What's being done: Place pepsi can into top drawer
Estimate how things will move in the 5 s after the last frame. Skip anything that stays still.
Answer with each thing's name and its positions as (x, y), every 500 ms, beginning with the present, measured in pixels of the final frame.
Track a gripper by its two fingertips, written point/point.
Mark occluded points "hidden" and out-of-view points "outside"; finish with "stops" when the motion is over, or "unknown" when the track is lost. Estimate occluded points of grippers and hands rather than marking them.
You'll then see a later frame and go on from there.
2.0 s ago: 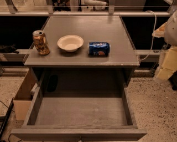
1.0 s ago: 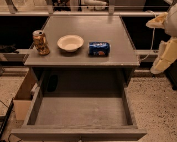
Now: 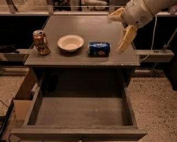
robot gripper: (118, 52)/(108, 18) (115, 50)/(106, 17) (113, 50)/(108, 18) (109, 50)/(111, 18) (107, 48)/(109, 17) (107, 47)/(106, 18) (105, 49)/(103, 22) (104, 51)/(101, 27) (104, 53)/(101, 31) (103, 54)/(100, 34) (102, 54)/(100, 35)

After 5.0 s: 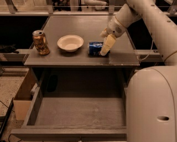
blue Pepsi can: (99, 49) (99, 49) (99, 49) (99, 49) (99, 49) (101, 50) (104, 52) (109, 62) (112, 75) (112, 76) (107, 80)
robot gripper: (102, 54)/(100, 35) (101, 54)/(99, 38) (100, 53)/(99, 39) (99, 51)/(99, 41) (98, 50)/(98, 42) (101, 52)/(101, 43) (103, 54)/(103, 44) (110, 65)/(108, 54) (112, 78)/(111, 67) (112, 80)/(110, 68) (106, 85)/(106, 72)

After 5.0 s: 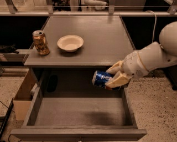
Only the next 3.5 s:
blue Pepsi can: (107, 80) (100, 89) (96, 91) (92, 95) (87, 100) (86, 101) stops
robot gripper: (106, 85)/(106, 72) (100, 93)/(100, 81) (95, 95)/(96, 83) (91, 99)/(92, 88) (86, 103)/(87, 94) (84, 104)/(86, 95) stops

